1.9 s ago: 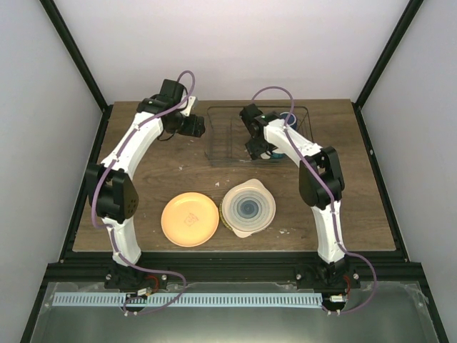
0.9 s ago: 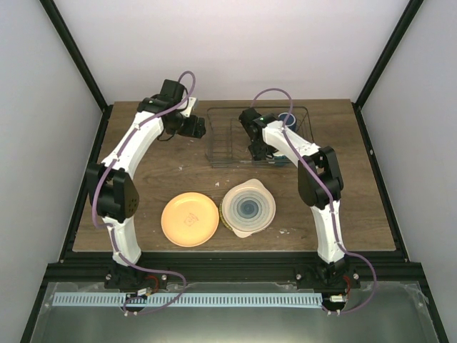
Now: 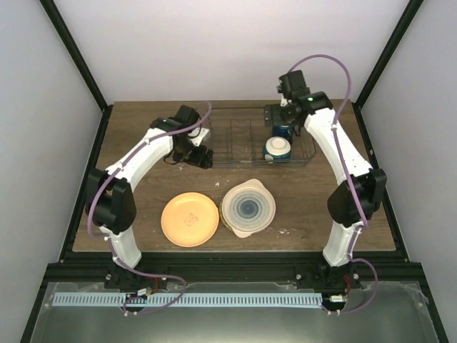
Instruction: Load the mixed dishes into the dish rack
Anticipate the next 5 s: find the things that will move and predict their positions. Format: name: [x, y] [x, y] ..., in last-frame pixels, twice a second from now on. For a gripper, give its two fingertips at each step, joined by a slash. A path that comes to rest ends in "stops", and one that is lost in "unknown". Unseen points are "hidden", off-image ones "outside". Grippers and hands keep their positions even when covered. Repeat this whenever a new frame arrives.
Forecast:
orange plate: [190, 219] [190, 219] [190, 219] [191, 219] [194, 219] [199, 217] [208, 205] [214, 188] [218, 169] [220, 158] [222, 156]
robot's left gripper: [190, 160]/[210, 165] [174, 184]/[195, 188] [161, 196]/[184, 197] [162, 206]/[182, 205] [169, 210]/[177, 210] [175, 212]/[177, 212] [178, 209]/[178, 209] [189, 190]/[189, 190] [190, 167]/[190, 167] [191, 156]/[191, 156] [194, 154]/[194, 154]
robot's right gripper: [267, 119]/[294, 117] [269, 123]/[295, 123] [268, 128]/[294, 128] [270, 128]/[296, 129] [270, 128]/[296, 129] [270, 128]/[296, 129] [269, 128]/[295, 129] [257, 130]/[280, 130] [240, 135]/[254, 137] [231, 144]/[243, 144] [234, 149]/[237, 148]

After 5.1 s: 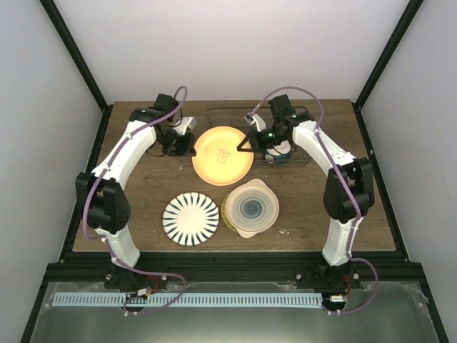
orange plate: [223, 156] [222, 131] [233, 118] [239, 104] [245, 105] [244, 112] [242, 117] [240, 121] [240, 124] [241, 128] [241, 128]
robot's left gripper: [194, 154]/[194, 154] [187, 147]/[203, 146] [176, 138]/[199, 137] [171, 134]/[195, 132] [166, 134]/[189, 132] [165, 136]/[188, 133] [165, 136]/[188, 133] [166, 136]/[188, 132] [166, 142]/[188, 138] [164, 174]/[189, 169] [162, 199]/[187, 193]
robot's right gripper: [238, 149]/[239, 149] [235, 125]/[237, 125] [249, 112]/[251, 110] [253, 93]/[254, 90] [255, 97]/[256, 94] [253, 104]/[254, 101] [250, 108]/[251, 105] [248, 115]/[249, 110] [246, 124]/[250, 109] [252, 95]/[269, 78] [254, 108]/[271, 96]

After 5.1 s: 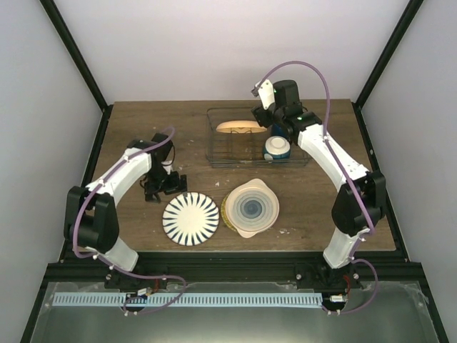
white plate with blue stripes: [191, 219] [191, 219] [191, 219] [197, 215] [201, 212] [193, 206] [181, 196] [177, 184] [183, 187] [186, 185] [189, 189]
robot's left gripper: [161, 202]/[187, 195] [159, 220]/[184, 211] [162, 230]/[182, 222] [167, 230]/[176, 225] [176, 224]/[177, 224] [167, 218]/[168, 218] [157, 208]/[157, 208] [157, 197]/[157, 197] [162, 199]/[162, 199] [165, 200]/[165, 200] [166, 204]/[166, 203]
robot's right gripper: [254, 110]/[270, 98] [248, 119]/[262, 111] [247, 123]/[260, 115] [241, 124]/[254, 115] [238, 128]/[251, 118] [234, 136]/[246, 127] [229, 144]/[241, 136] [220, 156]/[231, 150] [221, 182]/[233, 181] [221, 192]/[235, 194] [214, 182]/[227, 185]

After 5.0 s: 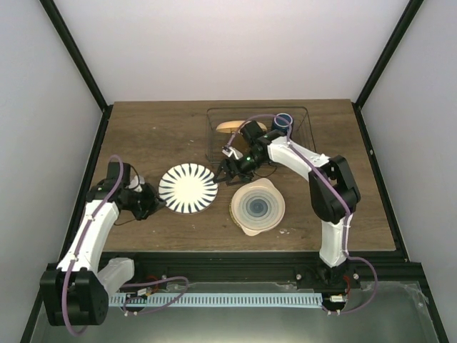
white plate with blue stripes: [189, 189] [198, 187] [199, 175] [198, 163] [212, 137] [236, 127] [241, 137] stops
robot's left gripper: [165, 204]/[166, 203] [174, 200]/[174, 200] [178, 194]/[178, 194] [176, 187]/[185, 178] [162, 160]/[182, 147] [161, 154]/[180, 141] stops
robot's right gripper: [214, 182]/[227, 185] [210, 180]/[220, 183] [212, 172]/[213, 172] [209, 157]/[211, 157] [225, 132]/[227, 131] [249, 123]/[251, 121] [253, 136]/[253, 133] [251, 130]/[251, 127] stops

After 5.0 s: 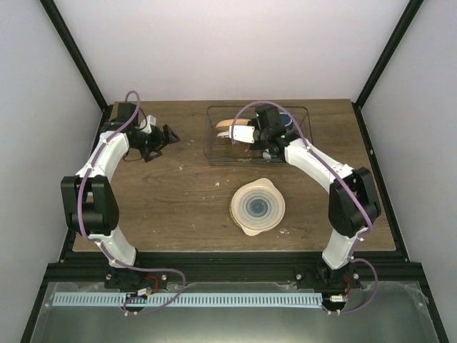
beige plate with blue rings: [258, 207] [258, 207] [258, 207] [258, 207] [258, 207] [258, 207] [258, 207] [258, 207] [257, 206] [250, 199] [244, 191]
robot's left gripper: [162, 153]/[179, 139] [163, 153]/[180, 139] [163, 155]/[181, 142] [181, 164]/[201, 155] [195, 176]/[216, 175] [216, 184]/[231, 189] [228, 189]/[236, 194] [235, 193]/[241, 197] [237, 194]/[241, 196] [240, 197]/[240, 197] [221, 183]/[221, 183]
robot's right gripper: [249, 130]/[249, 127] [247, 131]/[248, 129] [243, 128]/[245, 119] [236, 145]/[238, 132] [249, 126]/[262, 116] [283, 129]/[298, 130] [288, 131]/[304, 134] [289, 134]/[305, 136] [290, 134]/[306, 137] [287, 142]/[303, 144] [273, 163]/[288, 167]

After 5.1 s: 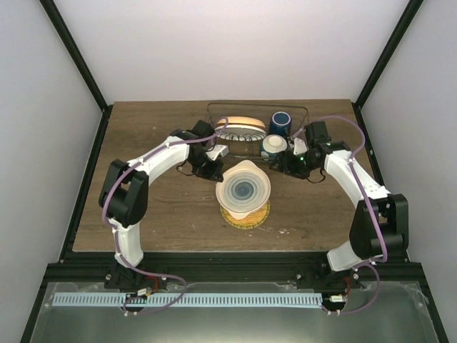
beige plate with blue rings: [243, 189] [246, 184] [249, 177] [251, 170] [244, 165] [236, 140] [238, 146] [239, 148] [240, 147] [239, 144] [239, 144]
robot's left gripper: [221, 180]/[221, 180] [223, 177]/[223, 177] [224, 170]/[224, 170] [214, 172]/[230, 174] [179, 159]/[204, 158] [166, 156]/[190, 152] [160, 152]/[184, 146] [159, 151]/[183, 145] [160, 153]/[183, 147] [162, 153]/[185, 146] [167, 158]/[189, 152]
robot's right gripper: [271, 167]/[285, 172] [262, 178]/[274, 184] [253, 177]/[256, 179] [258, 169]/[262, 170] [253, 167]/[256, 163] [242, 138]/[245, 132] [244, 144]/[245, 139] [241, 143]/[242, 138] [244, 143]/[245, 138] [243, 142]/[244, 137] [243, 142]/[245, 135]

